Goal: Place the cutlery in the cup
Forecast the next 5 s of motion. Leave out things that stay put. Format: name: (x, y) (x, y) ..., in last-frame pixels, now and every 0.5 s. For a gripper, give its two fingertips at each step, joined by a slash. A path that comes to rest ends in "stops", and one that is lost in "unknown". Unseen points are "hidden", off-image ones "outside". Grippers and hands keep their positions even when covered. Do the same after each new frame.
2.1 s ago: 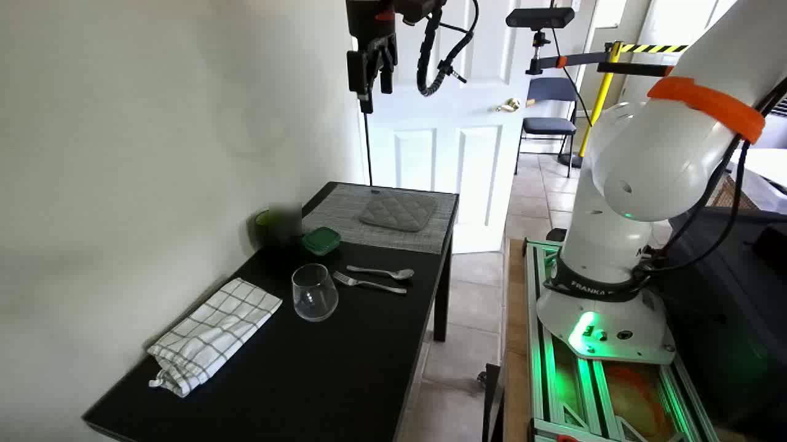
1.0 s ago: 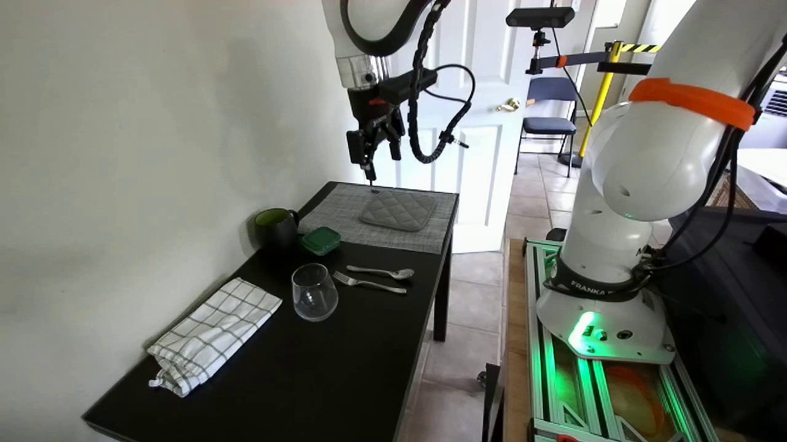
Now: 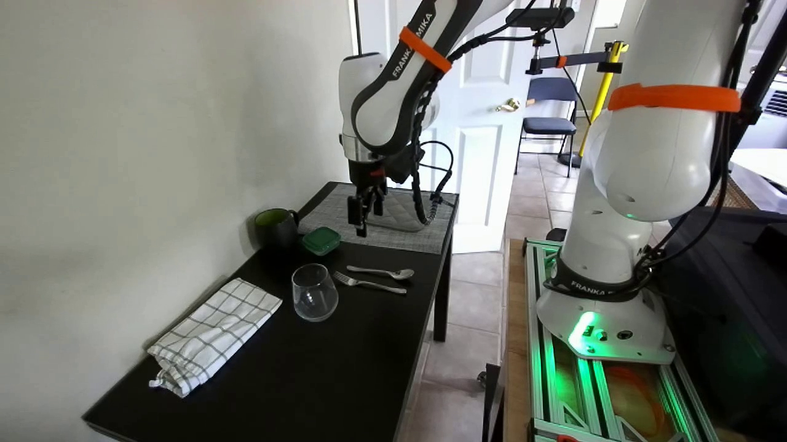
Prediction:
silver spoon: (381, 271) (381, 271) (381, 271) (381, 271) (381, 271) (381, 271) (380, 271) (368, 267) (360, 263) (363, 263) (371, 265)
gripper: (377, 215)/(363, 235) (378, 220)/(363, 241) (377, 236)/(363, 257) (372, 245)/(359, 267) (367, 256)/(358, 273) (361, 265)/(359, 269) (360, 265)/(358, 269) (345, 255)/(343, 259) (335, 241)/(333, 244) (342, 246)/(340, 249) (361, 255)/(359, 259)

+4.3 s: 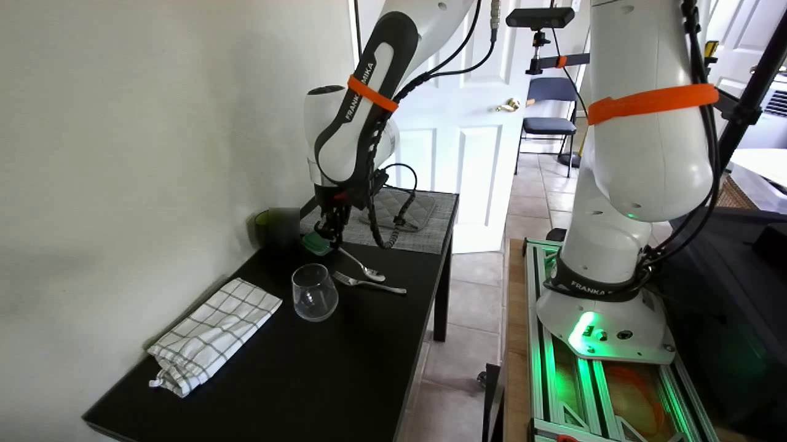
silver spoon: (359, 263) (367, 264) (375, 265) (382, 266) (382, 266) (382, 266) (377, 261) (363, 249) (327, 244) (290, 242) (271, 250)
gripper: (338, 243)/(335, 247) (353, 250)/(350, 254) (365, 259)/(363, 263) (369, 254)/(361, 266) (379, 249)/(369, 271) (381, 260)/(376, 270) (378, 265)/(377, 267) (358, 246)/(357, 248) (324, 229)/(322, 230) (284, 239)/(282, 241) (264, 249)/(262, 252)

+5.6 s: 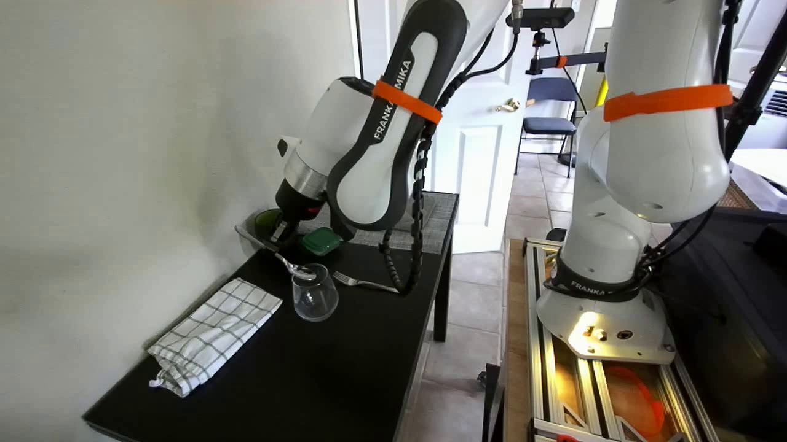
silver spoon: (275, 253) (285, 258) (289, 261) (300, 264) (309, 269) (313, 278) stops
gripper: (270, 252)/(268, 255) (277, 255)/(276, 257) (285, 260)/(284, 262) (299, 266)/(297, 268) (302, 265)/(300, 267) (302, 264)/(299, 270) (308, 256)/(294, 278) (299, 246)/(281, 272) (305, 232)/(291, 259) (319, 232)/(306, 259) (329, 232)/(314, 256)

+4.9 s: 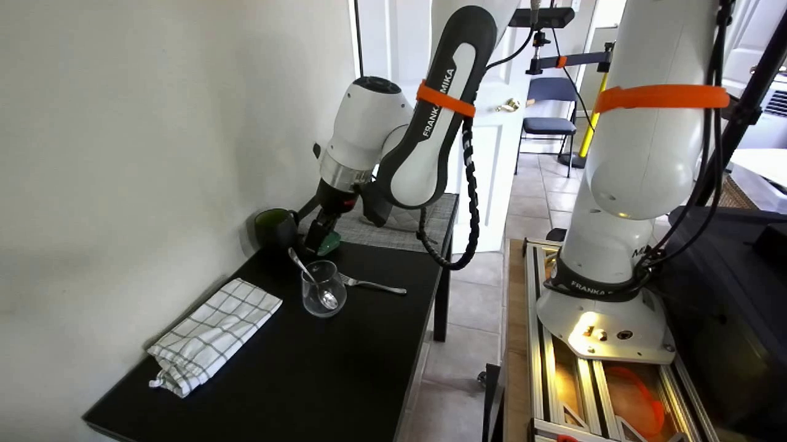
gripper: (326, 231)/(311, 256) (327, 215)/(307, 235) (368, 177)/(353, 194) (380, 198)/(369, 217) (379, 228)/(372, 249) (372, 245)/(365, 268) (370, 257)/(364, 276) (369, 260)/(362, 284) (367, 274)/(363, 286) stops

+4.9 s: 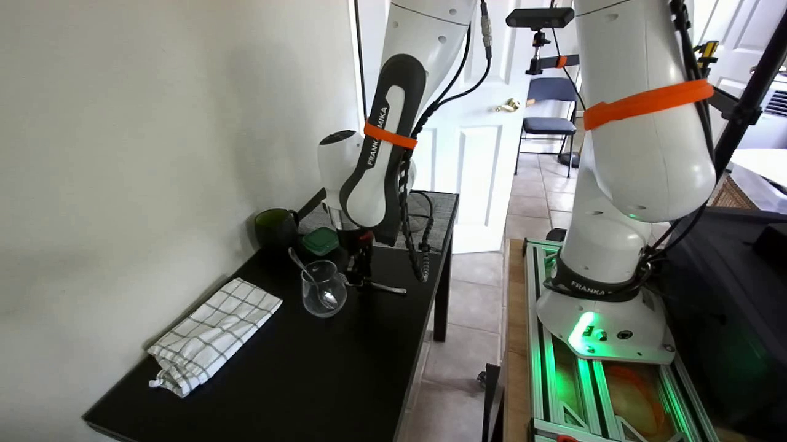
silver fork: (368, 284) (363, 281) (357, 265) (350, 247) (331, 237) (308, 230) (298, 232) (293, 241) (290, 249) stops
gripper: (367, 276)/(362, 290) (359, 280)/(358, 283) (356, 272)/(355, 274) (349, 247)/(349, 249) (330, 228)/(329, 230) (303, 222)/(302, 224) (294, 228)/(292, 230) (287, 239)/(285, 241) (287, 247)/(285, 249) (285, 250)/(284, 252) (287, 255)/(285, 257)

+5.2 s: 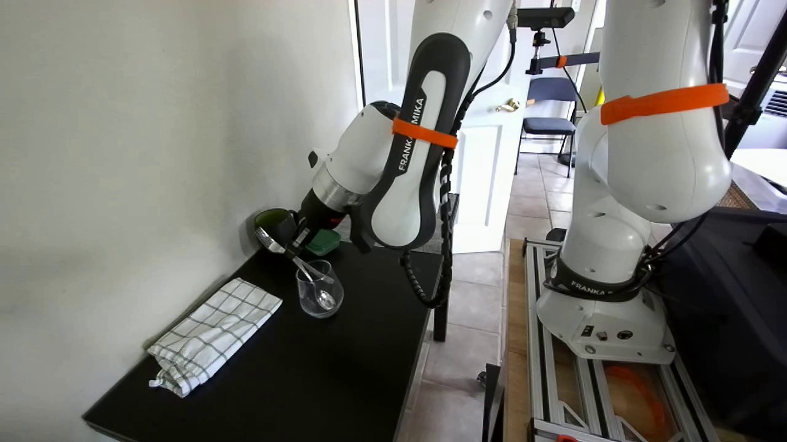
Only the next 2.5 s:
silver fork: (291, 255) (296, 256) (298, 259) (301, 266) (305, 273) (307, 279)
gripper: (290, 255)/(288, 257) (295, 254)/(293, 256) (295, 258)/(293, 260) (300, 256)/(290, 271) (298, 244)/(278, 272) (290, 232)/(270, 260)

